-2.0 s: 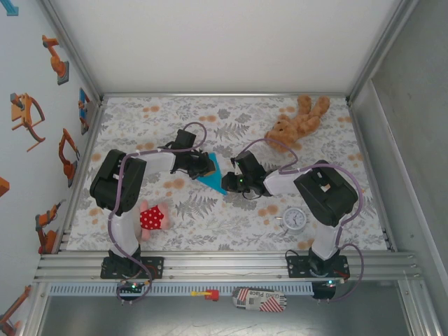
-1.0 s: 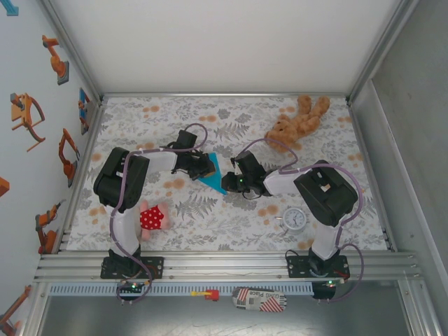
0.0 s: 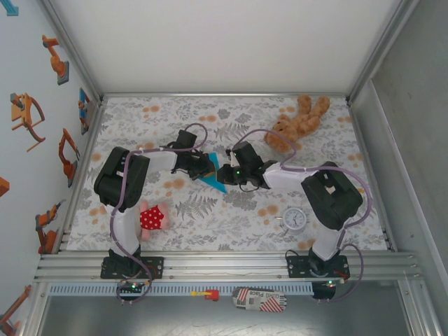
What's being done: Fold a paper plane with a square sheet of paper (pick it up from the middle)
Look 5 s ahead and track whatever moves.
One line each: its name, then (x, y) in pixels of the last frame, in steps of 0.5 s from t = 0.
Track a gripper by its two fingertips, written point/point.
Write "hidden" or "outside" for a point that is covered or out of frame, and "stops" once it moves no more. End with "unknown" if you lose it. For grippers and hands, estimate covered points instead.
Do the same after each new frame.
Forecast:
robot's left gripper: (215, 173)/(216, 172) (215, 173)/(216, 172) (215, 171)/(217, 170) (210, 163)/(212, 162) (211, 165)/(213, 164) (211, 167)/(212, 166) stops
robot's right gripper: (217, 177)/(218, 178) (216, 181)/(217, 181) (217, 183)/(218, 183) (218, 184)/(219, 184) (218, 184)/(219, 184) (218, 184)/(219, 184) (218, 170)/(219, 171) (213, 177)/(214, 177) (214, 179)/(214, 179) (215, 182)/(215, 182) (219, 188)/(219, 188)

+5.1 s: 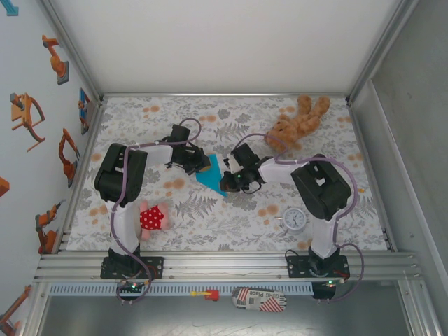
robot's left gripper: (209, 168)/(210, 167) (209, 168)/(210, 167) (209, 168)/(210, 167) (209, 168)/(210, 167) (209, 168)/(210, 167) (209, 168)/(210, 167) (209, 168)/(210, 167) (208, 167)/(209, 167) (215, 174)/(216, 174) (214, 176)/(215, 175) (198, 160)/(199, 160)
robot's right gripper: (220, 189)/(220, 189) (218, 188)/(218, 188) (220, 191)/(220, 191) (215, 185)/(215, 185) (220, 191)/(220, 191) (229, 199)/(229, 199) (214, 178)/(214, 178) (216, 185)/(217, 185) stops

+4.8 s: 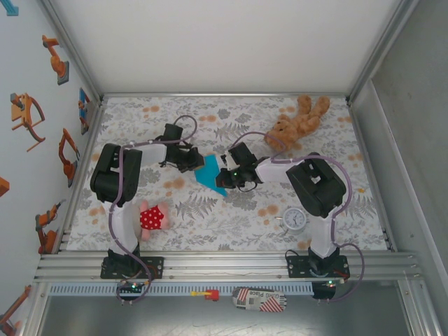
blue folded paper: (209, 173) (209, 173) (209, 173) (209, 173) (210, 173) (210, 172) (210, 171) (197, 163) (171, 154) (178, 149) (197, 147)
robot's left gripper: (204, 165)/(204, 165) (191, 154)/(192, 153) (176, 149)/(181, 146) (172, 165)/(183, 156) (198, 172)/(207, 164) (207, 166)/(212, 161) (212, 161)/(214, 159) (197, 148)/(198, 148) (177, 138)/(178, 138) (195, 145)/(195, 146) (212, 158)/(216, 161)
robot's right gripper: (217, 187)/(218, 187) (217, 186)/(217, 186) (212, 168)/(217, 169) (218, 169)/(225, 171) (220, 169)/(225, 171) (221, 165)/(226, 168) (228, 155)/(232, 157) (241, 153)/(246, 155) (249, 155)/(255, 158) (265, 162)/(270, 165) (285, 174)/(290, 178)

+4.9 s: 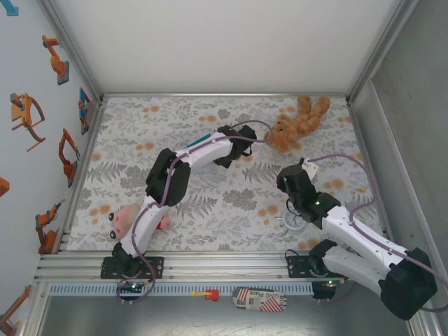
blue folded paper: (196, 145) (201, 153) (206, 161) (211, 167) (214, 167) (220, 169) (222, 169) (222, 169) (222, 168) (227, 167) (231, 167)
robot's left gripper: (211, 155)/(213, 157) (221, 167)/(232, 171) (217, 167)/(231, 166) (194, 169)/(209, 165) (198, 171)/(210, 167) (209, 177)/(217, 171) (209, 177)/(217, 171) (209, 177)/(217, 171) (207, 177)/(217, 171) (209, 173)/(221, 174) (219, 176)/(230, 184)
robot's right gripper: (284, 173)/(289, 176) (285, 177)/(291, 180) (280, 175)/(288, 180) (266, 173)/(276, 178) (248, 171)/(256, 177) (233, 175)/(238, 181) (229, 176)/(232, 181) (226, 173)/(228, 176) (227, 173)/(227, 173) (232, 171)/(232, 171) (236, 172)/(236, 172)

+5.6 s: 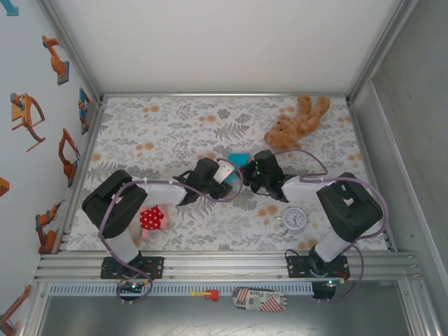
blue folded paper: (234, 169) (236, 170) (235, 172) (234, 173) (233, 175) (232, 174) (232, 174) (232, 174) (227, 173) (223, 171) (223, 171)
robot's left gripper: (223, 178)/(230, 187) (224, 181)/(228, 186) (226, 184)/(227, 185) (227, 181)/(228, 181) (230, 186)/(230, 186) (229, 187)/(229, 187) (229, 187)/(230, 187) (229, 186)/(231, 187) (226, 185)/(229, 186) stops
robot's right gripper: (237, 173)/(237, 173) (235, 173)/(237, 175) (245, 166)/(254, 177) (249, 167)/(260, 175) (242, 174)/(253, 180) (237, 171)/(246, 174) (236, 175)/(245, 178) (235, 174)/(244, 177) (234, 174)/(243, 177) (232, 169)/(240, 173) (227, 165)/(234, 170)

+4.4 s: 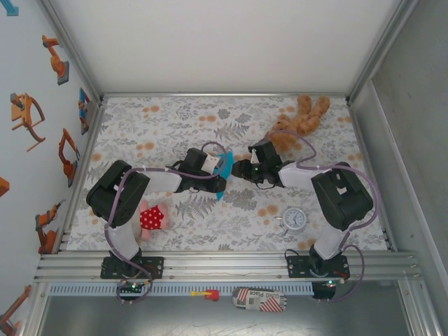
blue folded paper: (223, 171) (223, 171) (223, 171) (226, 171) (233, 169) (241, 167) (243, 167) (242, 168) (243, 167) (245, 172) (248, 176)
robot's left gripper: (224, 186)/(227, 187) (224, 186)/(227, 187) (224, 186)/(227, 187) (222, 184)/(226, 186) (223, 176)/(232, 182) (231, 179)/(238, 187) (232, 181)/(238, 189) (233, 182)/(236, 187) (236, 178)/(239, 182) (237, 181)/(238, 183) (238, 186)/(239, 187)
robot's right gripper: (232, 171)/(241, 174) (228, 166)/(235, 171) (228, 169)/(232, 172) (230, 169)/(230, 169) (242, 164)/(242, 164) (247, 169)/(247, 169) (247, 169)/(247, 169) (247, 169)/(247, 169) (247, 169)/(247, 169) (246, 164)/(251, 174) (262, 162)/(270, 174)

